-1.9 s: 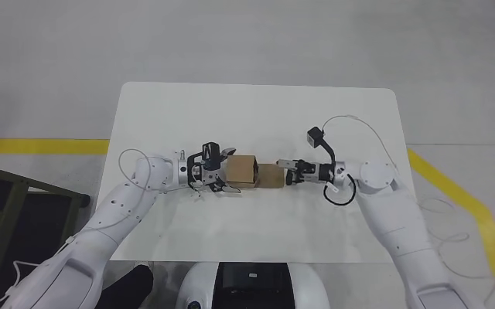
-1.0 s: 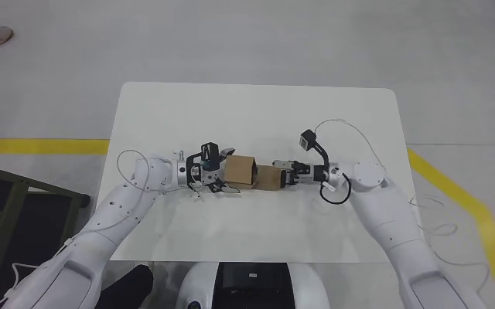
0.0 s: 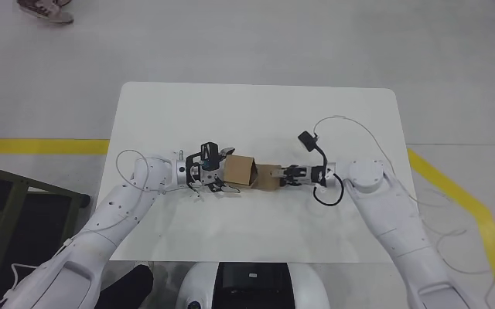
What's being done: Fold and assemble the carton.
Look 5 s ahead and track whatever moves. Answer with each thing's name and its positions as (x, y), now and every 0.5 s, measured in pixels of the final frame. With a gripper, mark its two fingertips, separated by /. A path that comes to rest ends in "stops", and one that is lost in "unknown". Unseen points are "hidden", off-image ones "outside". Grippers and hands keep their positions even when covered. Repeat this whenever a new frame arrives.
brown cardboard carton: (249, 174) (246, 175) (245, 176) (245, 176) (244, 174) (242, 174) (239, 174) stops
robot's right gripper: (270, 173)/(275, 177) (266, 175)/(271, 181) (260, 175)/(266, 181) (255, 168)/(268, 180) (248, 167)/(266, 177) (239, 165)/(258, 174) (241, 157)/(252, 170) (242, 163)/(249, 172) (246, 171)/(250, 175) (249, 175)/(253, 178) (249, 174)/(253, 177)

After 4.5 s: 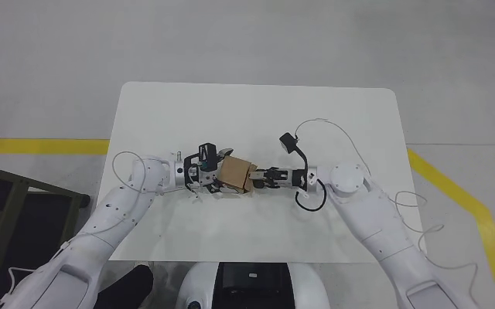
robot's left gripper: (232, 149)/(237, 194) (232, 149)/(237, 194) (232, 149)/(237, 194) (232, 149)/(237, 195) (232, 149)/(237, 194) (232, 149)/(237, 194) (232, 149)/(237, 194) (232, 149)/(237, 194) (232, 149)/(237, 194) (231, 149)/(237, 194) (219, 148)/(224, 194)
robot's right gripper: (249, 175)/(253, 178) (249, 174)/(253, 177) (249, 172)/(254, 176) (245, 171)/(250, 174) (246, 171)/(252, 174) (249, 173)/(253, 175) (246, 175)/(248, 177) (246, 174)/(249, 177) (243, 181)/(246, 183) (239, 178)/(244, 181) (252, 170)/(263, 177)

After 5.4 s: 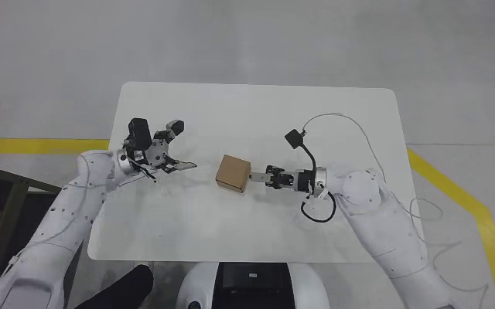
brown cardboard carton: (234, 174) (234, 174) (234, 174) (234, 174) (236, 168) (240, 160) (241, 158) (241, 158) (239, 157) (235, 156) (232, 154)
robot's left gripper: (182, 122)/(196, 167) (138, 81)/(169, 120) (130, 79)/(163, 115) stops
robot's right gripper: (251, 177)/(262, 175) (247, 187)/(259, 174) (229, 208)/(243, 190) (216, 213)/(233, 202) (225, 188)/(246, 181) (237, 180)/(263, 157) (236, 183)/(263, 152) (234, 180)/(261, 148) (233, 181)/(257, 150) (231, 174)/(249, 152) (226, 176)/(242, 151)

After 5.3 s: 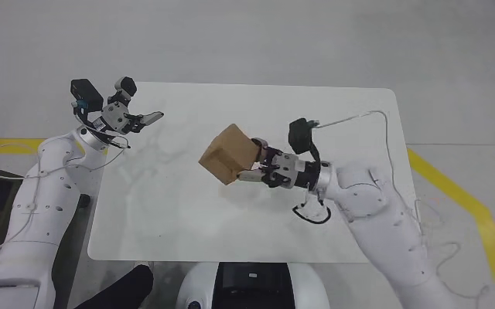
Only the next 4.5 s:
brown cardboard carton: (230, 154) (284, 136) (325, 122) (293, 133) (259, 154) (262, 158) (261, 162) stops
robot's right gripper: (238, 175)/(247, 148) (304, 162)/(274, 141) (377, 137)/(312, 125) (316, 145)/(285, 134) (259, 171)/(268, 154) (257, 175)/(278, 157) (256, 177)/(277, 160) (252, 177)/(283, 148) (297, 134)/(335, 111) (321, 111)/(363, 91)

